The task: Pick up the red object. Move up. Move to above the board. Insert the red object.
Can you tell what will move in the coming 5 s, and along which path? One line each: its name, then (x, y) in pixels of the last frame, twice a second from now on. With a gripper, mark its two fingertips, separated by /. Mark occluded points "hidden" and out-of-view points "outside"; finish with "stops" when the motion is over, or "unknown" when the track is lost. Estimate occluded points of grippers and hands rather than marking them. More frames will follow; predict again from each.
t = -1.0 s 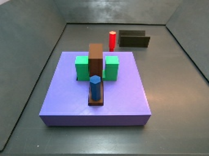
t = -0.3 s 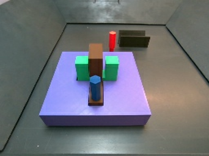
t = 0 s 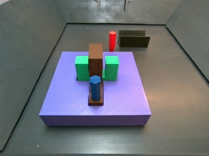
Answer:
gripper: (124, 10)/(99, 9) (125, 24)/(100, 23) (124, 36)/(100, 35) (124, 42)/(100, 40) (123, 44)/(99, 43) (122, 44)/(99, 42) (115, 44)/(105, 43) (116, 44)/(105, 43) (116, 44)/(105, 44) (116, 33)/(104, 33) outside

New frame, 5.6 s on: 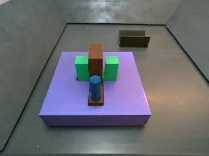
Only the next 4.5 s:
red peg: hidden hidden hidden (96, 3) (95, 15) (95, 25) (96, 34) (96, 40) (97, 46) (97, 51)
gripper: outside outside outside outside (103, 17)/(88, 17) (102, 27)/(88, 26) (102, 34)/(89, 34) (104, 39)/(90, 39) (103, 44)/(90, 44) (104, 50)/(91, 50)

